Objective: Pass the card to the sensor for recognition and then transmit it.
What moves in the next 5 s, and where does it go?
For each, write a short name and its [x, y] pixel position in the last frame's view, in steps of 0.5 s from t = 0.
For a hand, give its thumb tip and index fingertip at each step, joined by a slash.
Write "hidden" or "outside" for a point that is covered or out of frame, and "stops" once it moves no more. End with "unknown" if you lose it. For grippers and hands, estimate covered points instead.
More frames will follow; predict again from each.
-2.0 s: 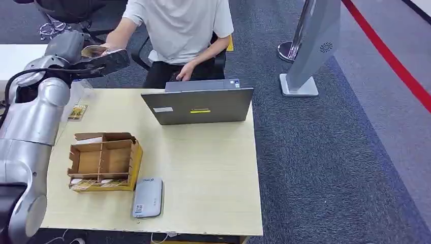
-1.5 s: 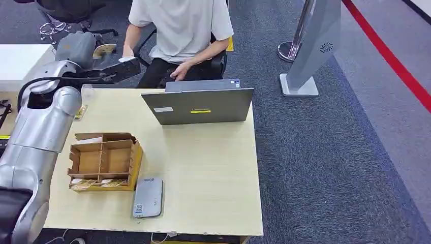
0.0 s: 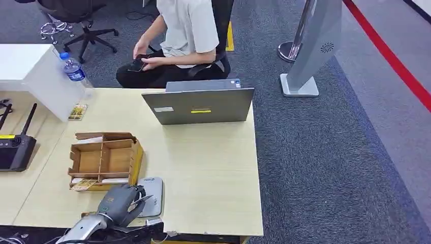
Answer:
yellow printed card: [141, 200] [140, 188] [120, 123] [102, 72] [119, 86] [134, 101] stops
black smartphone: [138, 63] [157, 71] [165, 73] [170, 74] [174, 73] [175, 71] [175, 68] stops
robot hand: [143, 203]/[142, 191] [143, 191]/[141, 180] [124, 126]/[118, 115] [101, 77]/[93, 59] [98, 82]/[87, 47] [86, 133]/[75, 91] [61, 204]/[53, 166] [40, 206]/[37, 166] [69, 197]/[70, 158] [91, 191]/[92, 154] [90, 191]/[87, 153]
human hand on the left: [143, 55]/[135, 58] [149, 67]/[149, 73] [144, 70]/[137, 76] [113, 63]/[107, 71] [114, 80]/[117, 84] [140, 83]/[144, 86] [164, 65]/[165, 73] stops
human hand on the right: [142, 59]/[143, 69] [163, 67]/[167, 76] [170, 70]/[176, 78] [175, 71]/[181, 77] [178, 69]/[184, 74] [179, 66]/[184, 73] [181, 63]/[184, 72] stops

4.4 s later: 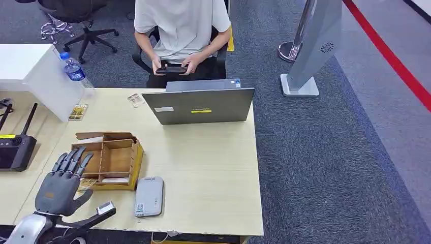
yellow printed card: [84, 184] [84, 184] [84, 184] [84, 183] [84, 175] [74, 147] [77, 127] [93, 118] [109, 110] [116, 108] [121, 108]
yellow cardboard box with dividers: [106, 161] [106, 161] [106, 161] [106, 162] [104, 164] [106, 162] [105, 162] [102, 164] [98, 166] [102, 165] [106, 164]
robot hand: [92, 191]/[92, 154] [91, 191]/[89, 153] [84, 191]/[80, 154] [79, 185]/[80, 179] [76, 180]/[78, 174] [65, 153]/[67, 146] outside outside outside outside outside
human hand on the left: [160, 67]/[163, 74] [160, 67]/[163, 73] [163, 66]/[165, 73] [163, 66]/[165, 73] [163, 66]/[166, 73] [164, 66]/[169, 75] [156, 68]/[160, 78] [140, 73]/[143, 81] [124, 78]/[126, 85] [143, 73]/[145, 80] [166, 67]/[168, 75]

